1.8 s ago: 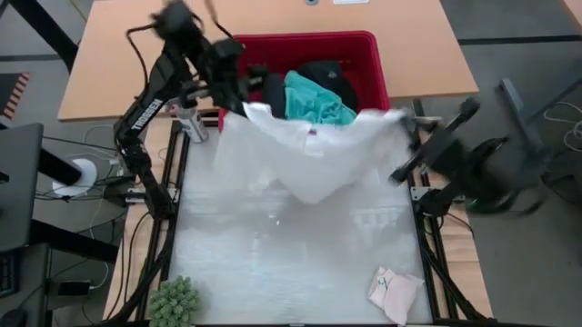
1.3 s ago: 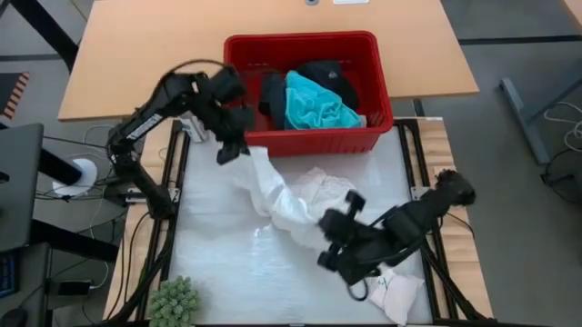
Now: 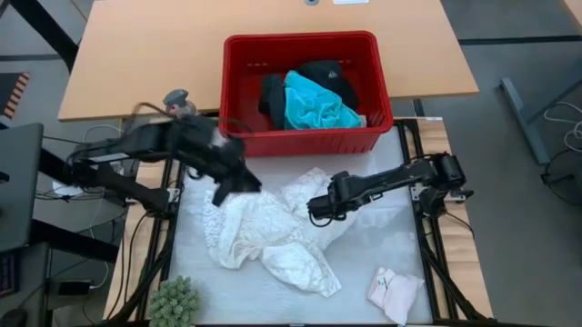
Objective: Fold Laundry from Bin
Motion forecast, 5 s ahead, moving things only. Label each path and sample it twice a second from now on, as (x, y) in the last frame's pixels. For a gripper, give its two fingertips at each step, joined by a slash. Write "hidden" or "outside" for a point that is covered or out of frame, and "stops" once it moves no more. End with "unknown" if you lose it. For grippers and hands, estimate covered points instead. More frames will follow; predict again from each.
white lace top: (277, 228) (287, 226) (299, 224) (304, 228) (305, 228) (306, 229) (309, 230) (320, 229) (332, 226) (329, 224) (328, 224)
robot's left gripper: (262, 186)/(261, 190) (270, 184)/(270, 188) (289, 187)/(290, 192) (275, 201)/(277, 205) (285, 218)/(286, 222) (279, 230)/(281, 233) (270, 223)/(272, 227) (277, 226)/(279, 230) (268, 233)/(270, 237) (269, 208)/(270, 212) (290, 246)/(288, 252)
robot's right gripper: (349, 200)/(360, 196) (347, 201)/(357, 196) (375, 205)/(375, 205) (361, 261)/(368, 258) (341, 194)/(348, 186) (324, 178)/(330, 170) (327, 187)/(330, 184) (359, 174)/(360, 174) (392, 168)/(397, 166) (367, 185)/(377, 175) (365, 214)/(371, 199)

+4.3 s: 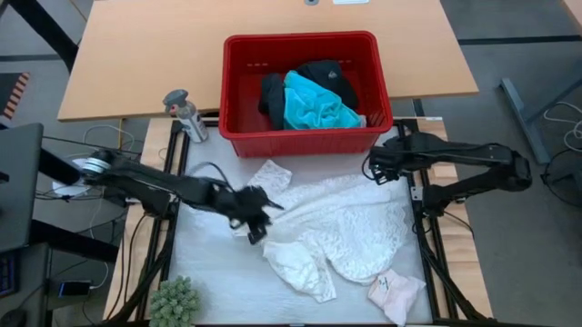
white lace top: (329, 224) (328, 224) (327, 224) (327, 224) (326, 225) (318, 229) (311, 232) (306, 234) stops
robot's left gripper: (270, 218)/(272, 223) (281, 236)/(281, 240) (296, 247)/(292, 257) (295, 240)/(292, 251) (286, 255)/(285, 255) (228, 266)/(228, 267) (238, 230)/(238, 234) (277, 173)/(278, 175) (273, 171)/(278, 179) (262, 166)/(269, 175) (262, 156)/(270, 164)
robot's right gripper: (391, 171)/(405, 165) (366, 209)/(371, 195) (366, 217)/(372, 203) (357, 230)/(364, 216) (342, 245)/(347, 232) (340, 251)/(344, 241) (337, 241)/(342, 231) (363, 187)/(372, 182) (368, 183)/(377, 176) (361, 180)/(370, 175) (352, 162)/(361, 157)

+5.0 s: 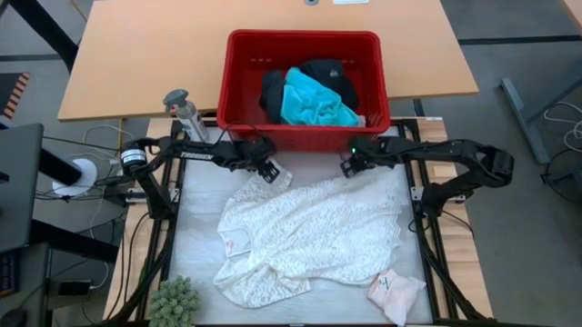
white lace top: (306, 234) (306, 234) (306, 234) (306, 234) (306, 233) (295, 216) (291, 216) (292, 212) (293, 207) (294, 209) (296, 214)
red plastic bin: (304, 91) (305, 78) stops
robot's left gripper: (262, 156)/(270, 164) (263, 145)/(272, 151) (263, 168)/(269, 176) (263, 172)/(268, 178) (263, 168)/(263, 168) (226, 135)/(226, 135) (224, 148)/(224, 148) (226, 150)/(226, 150) (227, 141)/(227, 141) (223, 174)/(223, 174) (202, 168)/(202, 168)
robot's right gripper: (352, 162)/(361, 157) (350, 137)/(358, 133) (349, 141)/(357, 137) (359, 160)/(366, 156) (366, 168)/(374, 163) (350, 159)/(356, 153) (338, 156)/(343, 148) (335, 159)/(340, 154) (350, 146)/(350, 146) (372, 178)/(372, 177) (387, 181)/(387, 180)

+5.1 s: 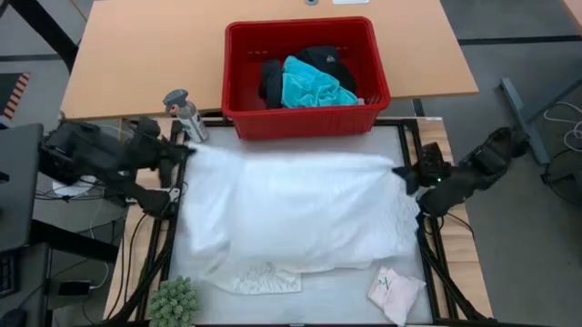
white lace top: (296, 215) (297, 211) (298, 207) (299, 209) (297, 228) (296, 254) (298, 247) (297, 231) stops
robot's left gripper: (198, 150)/(198, 150) (205, 158)/(205, 158) (226, 194)/(226, 194) (231, 220)/(231, 220) (239, 267)/(239, 267) (209, 279)/(209, 279) (225, 188)/(225, 188) (230, 163)/(230, 163) (240, 161)/(240, 161) (231, 154)/(231, 154) (236, 162)/(236, 162)
robot's right gripper: (393, 170)/(394, 170) (388, 163)/(388, 162) (370, 187)/(371, 187) (366, 225)/(366, 224) (360, 257)/(360, 257) (377, 260)/(378, 259) (367, 194)/(368, 194) (375, 156)/(376, 156) (378, 169)/(378, 168) (375, 166)/(377, 165) (377, 161)/(384, 158)

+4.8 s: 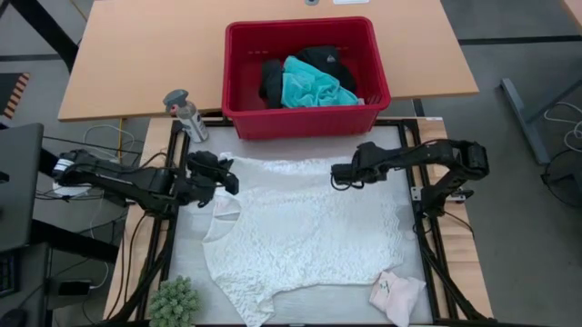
white lace top: (298, 228) (299, 228) (299, 228) (299, 228) (299, 228) (299, 227) (299, 227) (298, 235) (298, 240) stops
robot's left gripper: (234, 159)/(234, 159) (234, 161)/(234, 161) (235, 163)/(235, 163) (234, 161)/(234, 161) (234, 161)/(234, 161) (234, 161)/(234, 161) (237, 164)/(237, 164) (241, 182)/(241, 182) (228, 194)/(228, 194) (229, 211)/(229, 211) (233, 232)/(233, 232)
robot's right gripper: (377, 162)/(380, 161) (369, 158)/(381, 150) (367, 151)/(374, 140) (369, 156)/(375, 146) (366, 161)/(370, 151) (370, 151)/(370, 150) (371, 156)/(371, 155) (383, 170)/(383, 170) (386, 186)/(386, 186) (383, 199)/(385, 198) (375, 204)/(377, 202)

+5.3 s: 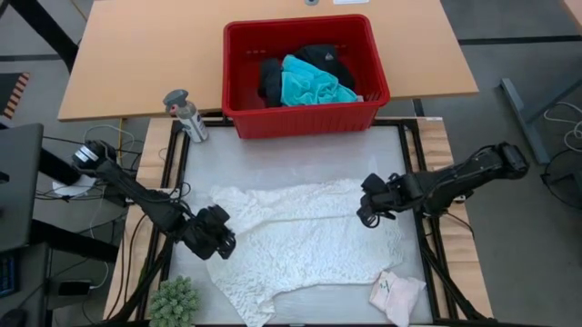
white lace top: (300, 241) (300, 241) (300, 241) (300, 241) (300, 241) (301, 239) (302, 237) (303, 235) (303, 235) (303, 232) (303, 228)
robot's left gripper: (235, 235)/(235, 235) (240, 240)/(243, 245) (238, 238)/(242, 244) (238, 240)/(241, 245) (237, 243)/(241, 248) (239, 200)/(241, 203) (251, 205)/(253, 213) (265, 186)/(271, 198) (269, 187)/(271, 200) (271, 195)/(272, 205) (268, 196)/(268, 196)
robot's right gripper: (368, 200)/(369, 198) (359, 202)/(363, 190) (358, 197)/(360, 187) (359, 199)/(360, 192) (361, 181)/(361, 181) (369, 153)/(369, 153) stops

